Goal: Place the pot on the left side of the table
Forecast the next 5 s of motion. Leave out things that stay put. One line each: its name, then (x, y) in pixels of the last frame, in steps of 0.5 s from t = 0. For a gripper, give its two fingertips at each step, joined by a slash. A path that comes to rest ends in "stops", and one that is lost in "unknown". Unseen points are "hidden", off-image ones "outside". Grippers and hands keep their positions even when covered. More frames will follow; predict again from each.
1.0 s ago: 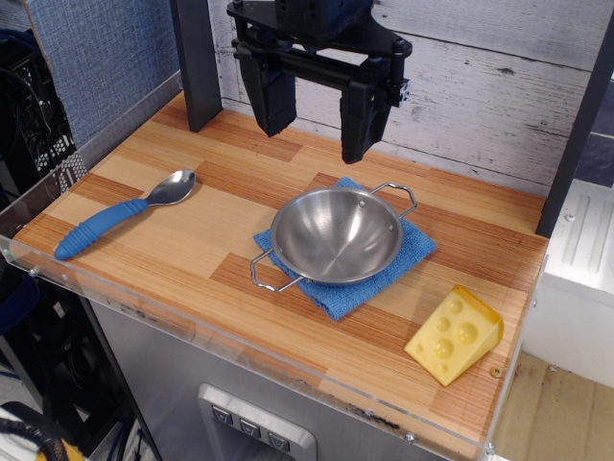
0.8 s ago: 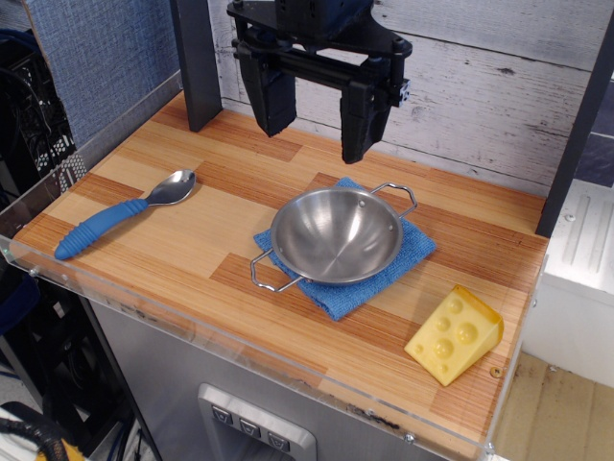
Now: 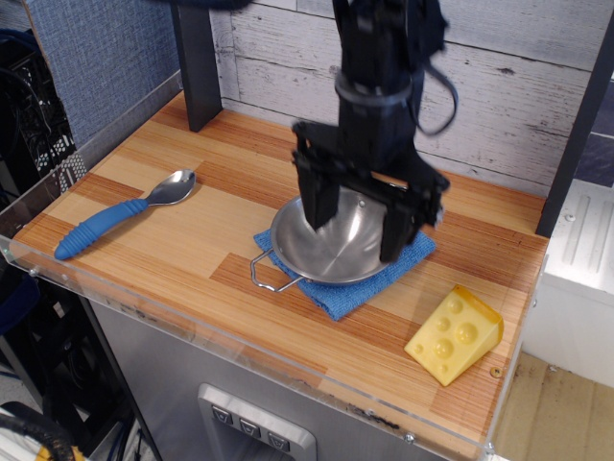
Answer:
small steel pot with two handles: (336, 236) (335, 237) (331, 241) (315, 243) (314, 244) (241, 169) (196, 118) (226, 149) (230, 166) (223, 157) (221, 153)
black robot gripper: (319, 228)/(390, 261) (319, 266)/(383, 300) (314, 285)/(373, 319) (336, 286)/(365, 305) (345, 271)/(361, 279) (275, 178)/(292, 186) (224, 123)/(242, 129) (256, 159)/(272, 166) (262, 178)/(275, 184) (256, 171)/(271, 178) (252, 174)/(272, 182)

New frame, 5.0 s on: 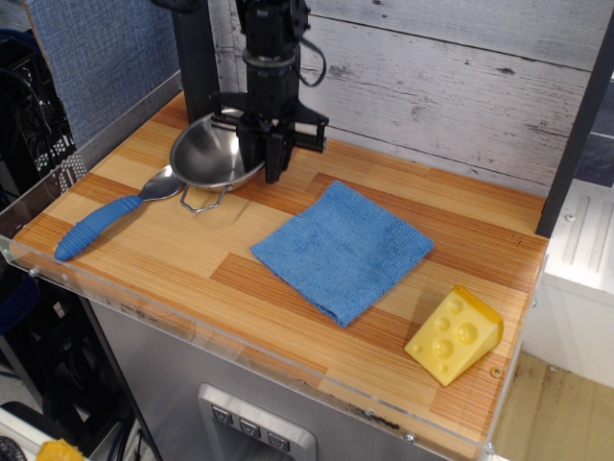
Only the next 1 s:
black robot gripper: (252, 174)/(272, 182) (227, 179)/(277, 194) (204, 124)/(276, 133)

